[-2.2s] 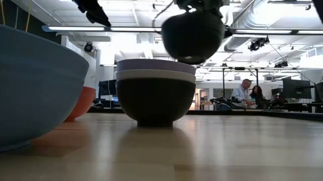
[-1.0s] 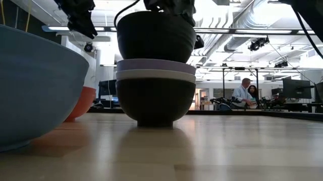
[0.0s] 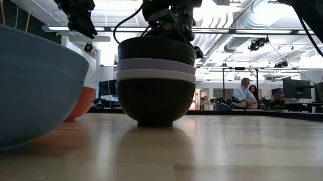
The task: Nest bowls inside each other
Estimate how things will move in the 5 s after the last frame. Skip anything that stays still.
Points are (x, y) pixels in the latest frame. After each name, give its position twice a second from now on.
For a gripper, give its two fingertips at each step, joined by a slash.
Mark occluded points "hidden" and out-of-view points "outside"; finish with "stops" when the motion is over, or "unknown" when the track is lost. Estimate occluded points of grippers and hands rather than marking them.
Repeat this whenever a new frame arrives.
black bowl: (157, 62) (158, 67) (159, 71) (157, 73) stops
robot's left gripper: (94, 35)/(97, 32) (94, 35)/(96, 32) (94, 35)/(97, 32) (96, 34)/(98, 31) (95, 35)/(98, 31) (81, 49)/(83, 48) (76, 68)/(75, 68) (73, 80)/(72, 81) (68, 89)/(65, 90) (71, 94)/(68, 95) (74, 97)/(73, 98)
robot's right gripper: (176, 71)/(176, 71) (181, 72)/(181, 72) (174, 69)/(178, 73) (163, 40)/(168, 48) (170, 24)/(174, 31) (181, 17)/(181, 24) outside/(185, 2) outside outside outside outside

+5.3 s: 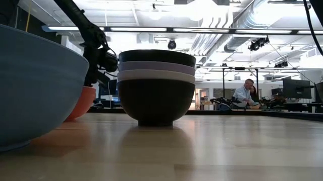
white bowl: hidden (77, 102) (77, 102) (77, 102) (77, 102) (77, 102) (85, 87) (94, 73) (103, 58) (109, 44) (117, 30)
robot's left gripper: (78, 99)/(78, 99) (90, 89)/(90, 89) (86, 88)/(86, 88) (79, 87)/(79, 87) (78, 95)/(77, 95) (77, 95)/(77, 95) (76, 95)/(76, 95) (94, 76)/(94, 76) (102, 57)/(102, 57) (111, 45)/(111, 45) (118, 38)/(118, 38)

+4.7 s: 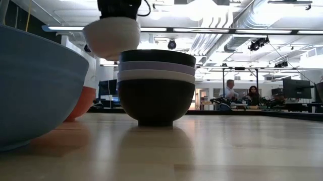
black bowl: (157, 73) (157, 73) (157, 73) (157, 73) (157, 73) (157, 73) (157, 73) (148, 74) stops
white bowl: (112, 39) (120, 24) (150, 21) (153, 23) (155, 30) (161, 33) (157, 41) (149, 62) (148, 66) stops
black bowl: (156, 102) (156, 102) (156, 102) (156, 102) (156, 102) (156, 102) (156, 102) (148, 102) stops
white bowl: (156, 93) (156, 93) (156, 93) (156, 93) (156, 93) (156, 93) (156, 93) (148, 93) stops
lavender bowl: (157, 84) (157, 84) (157, 84) (157, 84) (157, 84) (157, 84) (157, 84) (148, 84) stops
robot's left gripper: (115, 42)/(115, 42) (124, 33)/(124, 33) (156, 34)/(156, 34) (157, 35)/(157, 35) (159, 42)/(159, 42) (164, 42)/(164, 42) (162, 43)/(162, 43) (150, 60)/(150, 60) (151, 61)/(151, 60) (156, 48)/(154, 39) (134, 22)/(131, 12)

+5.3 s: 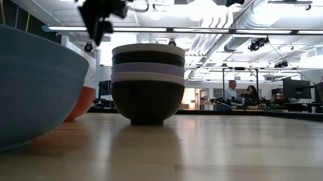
red bowl: (68, 103) (68, 103) (68, 103) (68, 103) (68, 103) (68, 100) (68, 94) (72, 75) (84, 43) (111, 30) (139, 31)
robot's left gripper: (98, 42)/(93, 35) (86, 62)/(82, 58) (81, 81)/(76, 77) (75, 90)/(70, 87) (74, 88)/(72, 87) (73, 88)/(73, 88) (71, 86)/(71, 85) (77, 66)/(77, 66) (89, 41)/(89, 41) (117, 34)/(117, 34) (143, 37)/(143, 37)
robot's right gripper: (228, 0)/(227, 7) (224, 16)/(222, 23) (216, 15)/(215, 22) (212, 13)/(211, 20) (212, 13)/(211, 20) (212, 13)/(211, 20) (213, 13)/(211, 20) (213, 14)/(211, 20) (214, 14)/(212, 21) (221, 19)/(219, 25) (225, 18)/(223, 23)

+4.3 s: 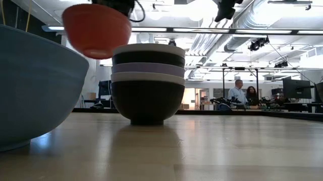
red bowl: (97, 32) (131, 27) (143, 42) (149, 44) (149, 46) (148, 51) (147, 54) (147, 55) stops
robot's left gripper: (104, 37)/(104, 37) (137, 29)/(137, 29) (145, 49)/(145, 49) (152, 49)/(152, 49) (153, 50)/(153, 50) (151, 56)/(151, 56) (156, 54)/(155, 48) (149, 39)/(147, 30) (143, 38)/(142, 30) (139, 51)/(138, 43) (139, 53)/(138, 45)
robot's right gripper: (218, 16)/(216, 22) (223, 19)/(221, 25) (229, 9)/(227, 16) (231, 6)/(229, 12) (231, 6)/(229, 12) (231, 6)/(229, 12) (231, 5)/(229, 12) (252, 11)/(251, 18) (257, 8)/(258, 16) (310, 48)/(310, 55) (315, 46)/(316, 56)

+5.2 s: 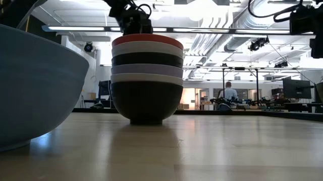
black bowl: hidden hidden hidden hidden hidden hidden (320, 104) (292, 87) (258, 47) (223, 23) (185, 15)
robot's left gripper: (143, 52)/(142, 44) (147, 51)/(147, 43) (149, 50)/(149, 42) (150, 50)/(149, 41) (149, 50)/(149, 41) (149, 50)/(149, 41) (146, 50)/(146, 42) (132, 50)/(133, 42) (121, 40)/(121, 34) (114, 31)/(114, 25) (95, 38)/(94, 32)
robot's right gripper: (318, 50)/(317, 59) outside outside/(322, 79) outside/(320, 86) outside/(320, 94) (322, 93)/(321, 93) (310, 94)/(310, 94) (290, 88)/(290, 88) (263, 54)/(263, 54) (241, 31)/(241, 31) (201, 30)/(201, 30)

